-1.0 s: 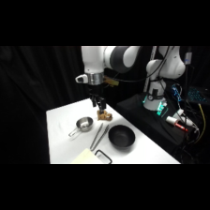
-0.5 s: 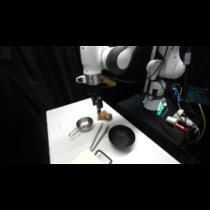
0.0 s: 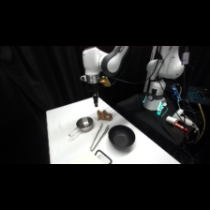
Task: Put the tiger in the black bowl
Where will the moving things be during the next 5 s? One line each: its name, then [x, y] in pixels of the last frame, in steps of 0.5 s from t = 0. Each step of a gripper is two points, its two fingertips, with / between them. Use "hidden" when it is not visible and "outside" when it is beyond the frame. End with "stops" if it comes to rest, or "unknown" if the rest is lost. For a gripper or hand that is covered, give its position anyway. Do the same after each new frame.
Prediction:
brown plush tiger: [105, 116] [105, 116] [105, 116] [104, 116] [104, 115] [102, 110] [104, 109] [111, 114] [121, 124] [123, 133] [121, 137]
gripper: [96, 100]/[96, 106] [103, 102]/[102, 108] [105, 108]/[103, 114] [105, 116]/[104, 120] [104, 117]/[103, 118] [103, 113]/[103, 114] [103, 111]/[103, 112] [111, 116]/[111, 118] [120, 125]/[121, 126] [124, 134]/[126, 136] [116, 131]/[125, 138]

